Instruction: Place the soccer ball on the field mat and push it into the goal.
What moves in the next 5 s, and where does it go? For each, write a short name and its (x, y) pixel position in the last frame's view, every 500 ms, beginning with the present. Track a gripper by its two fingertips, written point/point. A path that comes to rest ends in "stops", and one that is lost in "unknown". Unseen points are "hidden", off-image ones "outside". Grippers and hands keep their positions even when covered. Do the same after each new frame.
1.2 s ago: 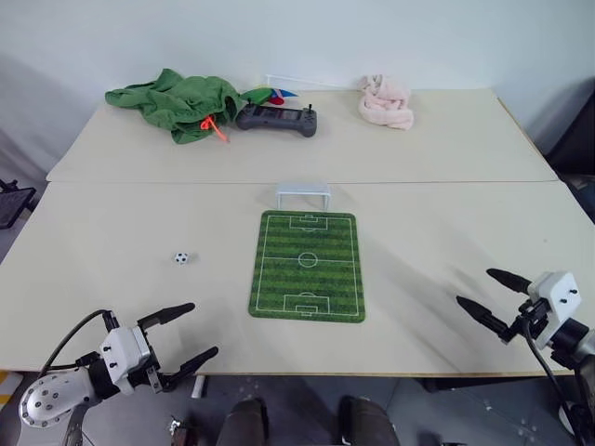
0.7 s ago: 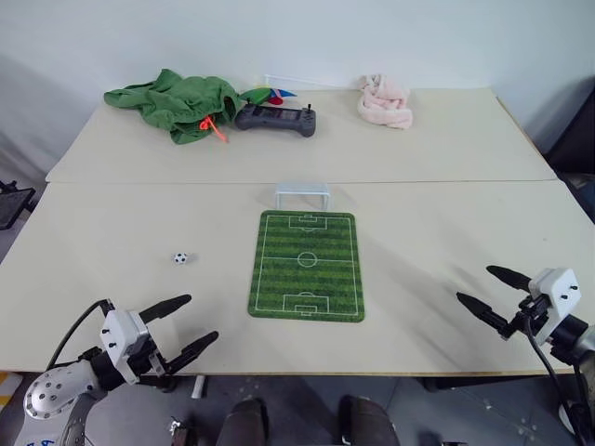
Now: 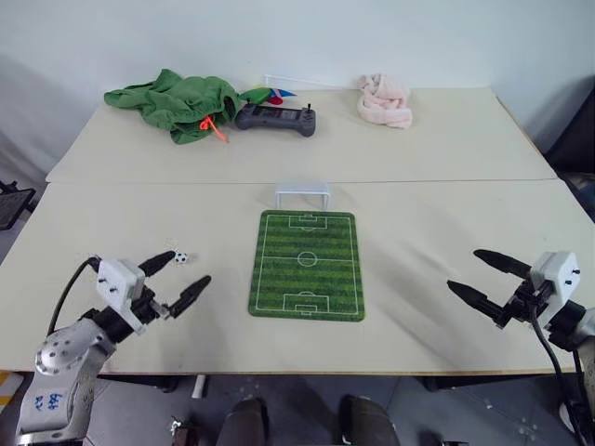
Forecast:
small soccer ball: (180, 258) (184, 260) (196, 265) (244, 278) (300, 297) (306, 300) (311, 300) (314, 296) (314, 292) (309, 266) (283, 191)
left gripper: (175, 253)/(210, 277) (176, 250)/(204, 264) (195, 258)/(212, 267) (247, 271)/(256, 283) (308, 289)/(311, 306) (313, 292)/(317, 309) (315, 289)/(321, 316) (314, 276)/(323, 316) (319, 277)/(324, 301) (321, 278)/(324, 285) (304, 241)/(307, 245)
right gripper: (473, 252)/(447, 282) (474, 250)/(449, 281) (475, 250)/(451, 282) (475, 263)/(454, 298) (449, 308)/(434, 355) (450, 302)/(430, 346) (451, 297)/(429, 339) (456, 294)/(432, 335) (461, 288)/(437, 326) (466, 273)/(440, 311) (464, 251)/(436, 286)

